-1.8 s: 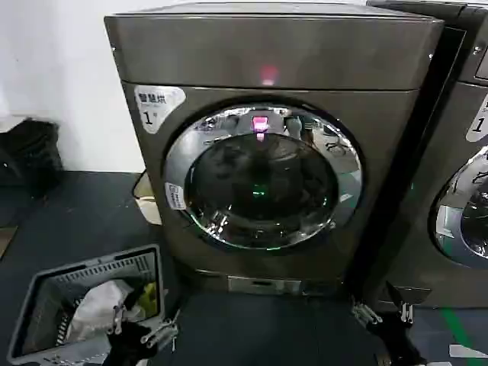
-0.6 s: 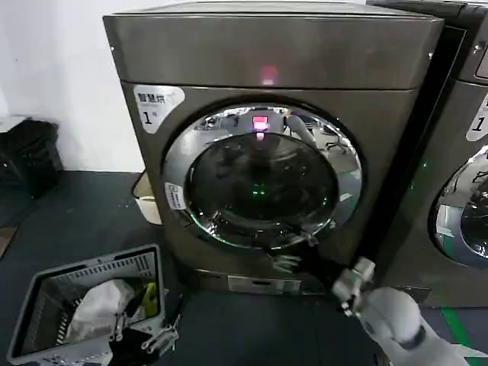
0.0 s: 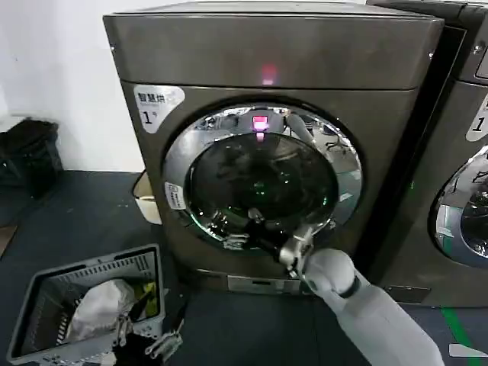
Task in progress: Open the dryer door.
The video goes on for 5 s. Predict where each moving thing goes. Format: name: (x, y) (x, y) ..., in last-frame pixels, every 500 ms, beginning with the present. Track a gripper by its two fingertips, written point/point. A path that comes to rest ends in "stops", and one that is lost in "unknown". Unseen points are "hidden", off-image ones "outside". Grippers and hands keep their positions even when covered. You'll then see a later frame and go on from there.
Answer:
round chrome-rimmed dryer door: (263, 177) (263, 177) (263, 177) (262, 179) (260, 184) (257, 193) (256, 204) (257, 214) (258, 224) (264, 236) (281, 259)
left gripper: (188, 299)/(152, 289) (188, 300)/(152, 290) (190, 299)/(154, 290) (185, 298)/(146, 289) (164, 293)/(128, 282) (130, 278)/(101, 265) (130, 244)/(104, 239) (149, 230)/(127, 222) (169, 216)/(151, 205) (206, 248)/(191, 226) (246, 274)/(231, 245)
right gripper: (208, 234)/(231, 207) (182, 224)/(207, 198) (167, 215)/(191, 194) (164, 225)/(185, 199) (166, 243)/(183, 211) (181, 272)/(190, 237) (210, 308)/(207, 267) (246, 313)/(245, 271) (282, 317)/(282, 276) (368, 255)/(395, 227) outside

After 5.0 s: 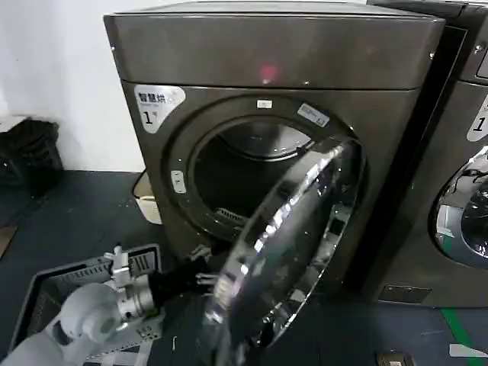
round chrome-rimmed dryer door: (281, 259) (344, 272) (404, 281) (439, 268) (448, 250) (452, 243) (451, 249) stops
left gripper: (246, 274)/(231, 245) (304, 284)/(287, 253) (359, 290)/(340, 257) (398, 276)/(374, 243) (403, 263)/(377, 232) (399, 254)/(373, 224) (363, 243)/(339, 214) (291, 247)/(271, 217) (216, 267)/(201, 236) (144, 294)/(130, 262) (91, 310)/(89, 282)

